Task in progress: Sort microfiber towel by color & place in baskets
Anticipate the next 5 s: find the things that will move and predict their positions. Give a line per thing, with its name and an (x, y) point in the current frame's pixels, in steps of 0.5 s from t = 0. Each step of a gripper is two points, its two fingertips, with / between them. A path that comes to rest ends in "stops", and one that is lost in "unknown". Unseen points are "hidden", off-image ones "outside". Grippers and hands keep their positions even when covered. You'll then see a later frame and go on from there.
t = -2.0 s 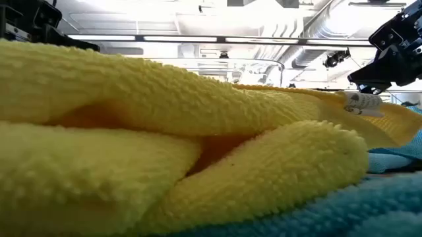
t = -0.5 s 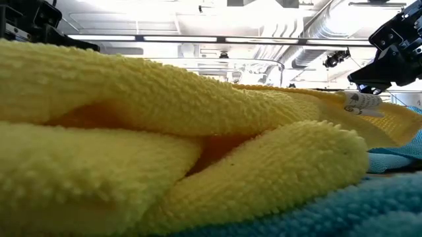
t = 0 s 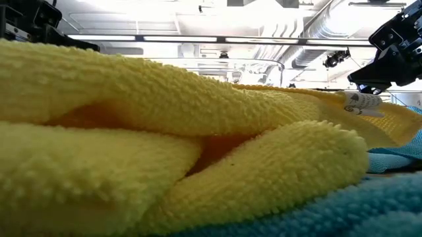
robot's right gripper: (350, 79)/(350, 79) (350, 79)/(350, 79) (350, 79)/(350, 79) (350, 79)/(350, 79) (337, 49)/(337, 49) (319, 23)/(319, 23) (314, 59)/(318, 59) (322, 102)/(341, 101) (315, 123)/(335, 124) (319, 133)/(333, 135) (323, 133)/(324, 133)

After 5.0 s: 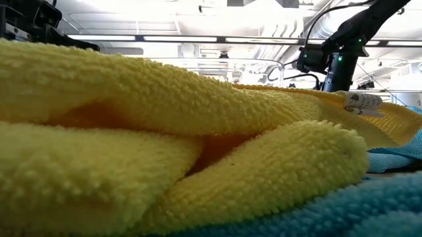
blue microfiber towel: hidden hidden (327, 86) (262, 47) (233, 55) (212, 79) hidden hidden hidden hidden hidden
robot's right gripper: (323, 133)/(324, 133) (316, 118)/(317, 118) (304, 38)/(304, 38) outside outside (208, 38)/(208, 38) (200, 97)/(200, 97) (204, 134)/(204, 134) (207, 135)/(207, 135) (215, 121)/(219, 123) (202, 105)/(202, 105)

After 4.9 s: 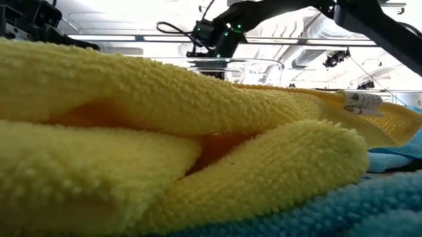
robot's left gripper: (99, 49)/(99, 49) (99, 49)/(99, 49) (99, 49)/(99, 49) (99, 49)/(99, 49) (99, 49)/(99, 49) (99, 49)/(99, 49) (99, 49)/(99, 49) (99, 49)/(99, 49) (99, 27)/(99, 27) (110, 29)/(110, 29) (120, 31)/(120, 31)
robot's right gripper: (198, 103)/(199, 103) (216, 110)/(216, 110) (199, 109)/(201, 109) (205, 132)/(205, 132) (211, 140)/(211, 140) (213, 135)/(213, 135) (208, 81)/(208, 81) (242, 31)/(242, 31) (281, 20)/(281, 20) (302, 44)/(302, 44) (308, 64)/(308, 64)

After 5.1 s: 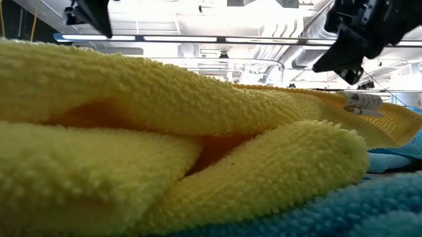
yellow microfiber towel: hidden hidden hidden hidden (71, 81) (145, 41) (211, 27) (202, 54) (224, 74) hidden hidden
robot's left gripper: (111, 39)/(111, 39) (75, 79)/(82, 78) (62, 114)/(67, 116) (52, 115)/(51, 115) (81, 28)/(81, 28) outside outside (201, 17)/(201, 17) (218, 52)/(218, 52) (219, 100)/(219, 100) (226, 126)/(227, 126)
robot's right gripper: (314, 69)/(314, 69) (323, 63)/(323, 63) (326, 62)/(326, 62) (320, 65)/(320, 65) (315, 67)/(315, 67) (318, 70)/(318, 70) (329, 82)/(329, 82) (329, 82)/(329, 82) (329, 81)/(329, 81) stops

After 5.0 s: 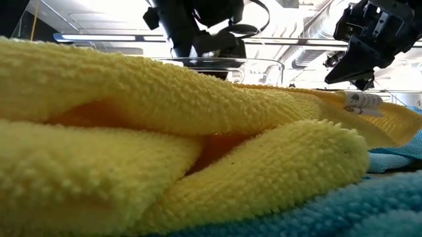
blue microfiber towel: (398, 145) (398, 145) (398, 145) (398, 145) (398, 145) (398, 145) (398, 148) (398, 149) (398, 148) (398, 152) (390, 134)
robot's left gripper: (226, 126)/(227, 126) (217, 132)/(221, 131) (205, 109)/(209, 108) (203, 67)/(205, 63) (157, 59)/(156, 56) (108, 29)/(108, 29) (95, 31)/(95, 31) (93, 31)/(93, 31) (93, 31)/(93, 31) (102, 28)/(102, 28) (108, 21)/(108, 21)
robot's right gripper: (326, 81)/(326, 81) (326, 81)/(326, 81) (326, 81)/(326, 81) (326, 79)/(326, 79) (328, 61)/(328, 61) (379, 94)/(378, 95) (403, 131)/(405, 131) (356, 69)/(356, 70) (369, 58)/(370, 58) (409, 137)/outside (395, 129)/(398, 130)

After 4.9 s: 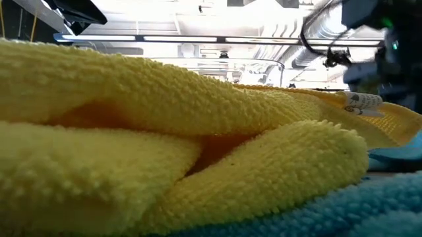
blue microfiber towel: (397, 149) (361, 76) (284, 53) (235, 55) (219, 80) hidden hidden hidden hidden hidden hidden
robot's left gripper: (107, 21)/(107, 21) (113, 18)/(113, 18) (118, 30)/(118, 30) (127, 33)/(127, 33) (130, 35)/(130, 35) (130, 35)/(130, 35) (130, 36)/(130, 36) (131, 38)/(131, 38) (131, 38)/(131, 38) (128, 53)/(130, 49) (125, 50)/(126, 45)
robot's right gripper: (403, 144)/(405, 145) (344, 43)/(344, 43) outside outside (215, 42)/(215, 42) (201, 91)/(201, 91) (199, 127)/(199, 127) (206, 132)/(209, 134) (213, 92)/(218, 97) (226, 69)/(232, 75) (276, 52)/(277, 54)

